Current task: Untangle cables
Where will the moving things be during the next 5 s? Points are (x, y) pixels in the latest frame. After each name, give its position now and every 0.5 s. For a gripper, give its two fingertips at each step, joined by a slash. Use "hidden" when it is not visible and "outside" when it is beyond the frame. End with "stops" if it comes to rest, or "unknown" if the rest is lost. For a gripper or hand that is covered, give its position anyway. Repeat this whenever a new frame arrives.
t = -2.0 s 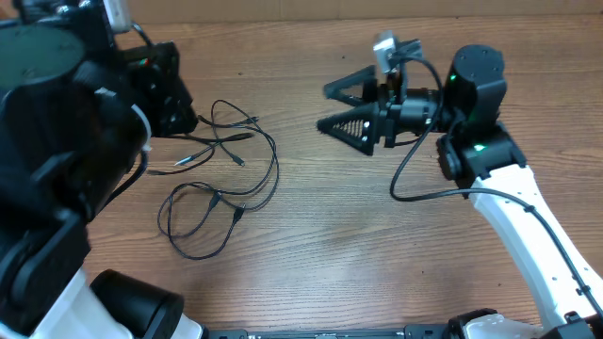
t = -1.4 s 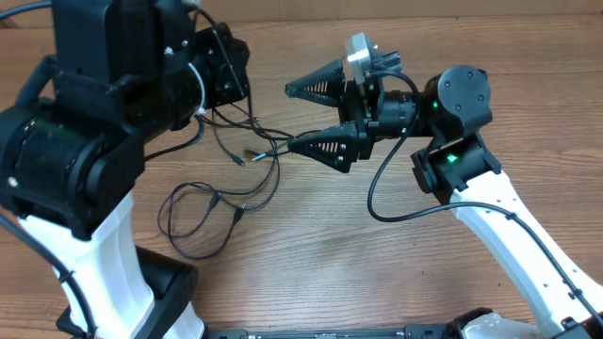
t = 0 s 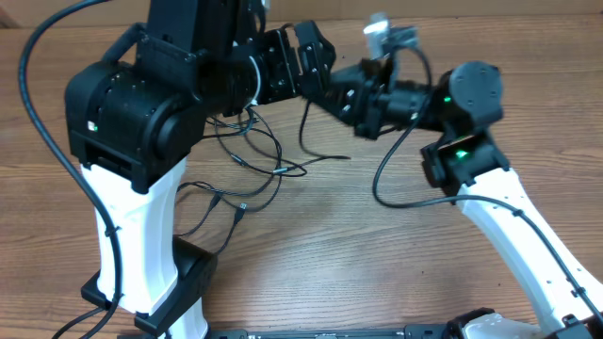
black cable with silver plug: (290, 146) (379, 129) (468, 112) (510, 109) (530, 128) (546, 153) (545, 160) (556, 166) stops
robot's left gripper: (266, 70)/(326, 50) (225, 57)/(290, 39) stops
robot's right gripper: (310, 79)/(310, 79) outside outside outside outside outside outside outside outside (481, 80)/(499, 97) (333, 113)/(360, 106)

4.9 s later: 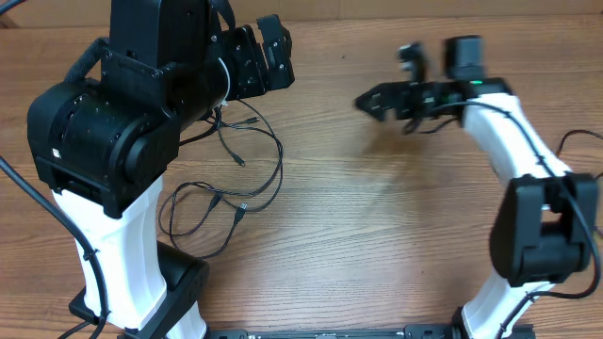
thin dark USB cable: (226, 176) (226, 176) (226, 176) (226, 176) (226, 175) (226, 173) (231, 164) (251, 130) (281, 111) (306, 118) (330, 131)
black USB cable: (226, 186) (226, 186) (226, 186) (226, 186) (226, 186) (226, 185) (230, 176) (253, 158) (274, 155) (280, 159) (282, 163)
robot's right gripper: (355, 104)/(382, 100) (281, 140)/(307, 121) (256, 131)/(283, 116) (258, 126)/(279, 118) (265, 125)/(276, 122) (270, 123)/(270, 123) (280, 103)/(280, 103) (292, 36)/(292, 36) outside (379, 28)/(383, 30) (366, 73)/(400, 90)

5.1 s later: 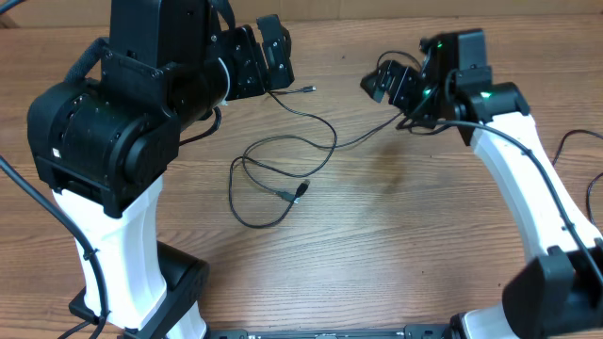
thin dark USB cable: (334, 134) (334, 134) (334, 134) (331, 125) (328, 116) (330, 101) (340, 83) (379, 65) (460, 78) (533, 97) (538, 111)
robot's right gripper: (365, 84)/(400, 105) (351, 121)/(380, 151) (335, 126)/(360, 158) (356, 140)/(360, 145) (349, 138)/(349, 138) (342, 42)/(342, 42) outside outside outside outside outside

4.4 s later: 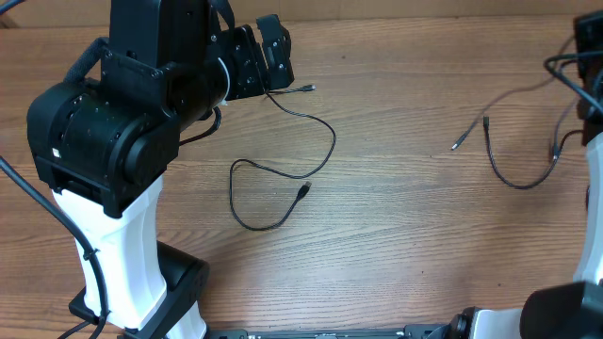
thin dark USB cable: (532, 94) (537, 108) (542, 122) (546, 137) stops
black USB cable: (283, 164) (283, 164) (283, 164) (283, 164) (283, 164) (283, 164) (283, 164) (280, 166) (277, 168) (294, 147) (337, 74)
robot's right gripper: (601, 20)/(601, 20) outside outside outside (452, 62)/(485, 83) (334, 113)/(370, 110) (318, 144)/(351, 137) (320, 141)/(334, 138) (320, 144)/(320, 144) (330, 101)/(330, 101) outside

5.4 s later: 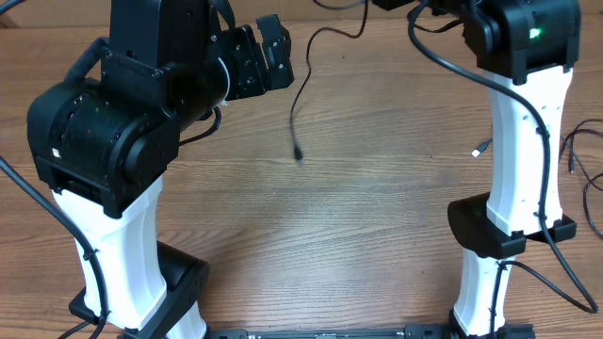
black USB cable: (322, 52) (406, 66) (502, 72) (533, 104) (536, 114) (539, 124) (542, 132) stops
robot's right gripper: outside outside outside outside outside outside outside outside (421, 66)/(459, 66) (365, 83)/(402, 73) (365, 83)/(403, 73)

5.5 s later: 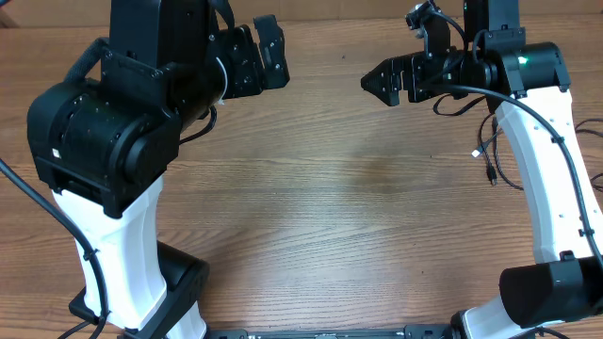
robot's left gripper: (212, 51)/(280, 38) (202, 41)/(273, 28) outside outside (148, 19)/(232, 50) (141, 125)/(212, 144) (138, 175)/(199, 181) (164, 198)/(212, 197) stops

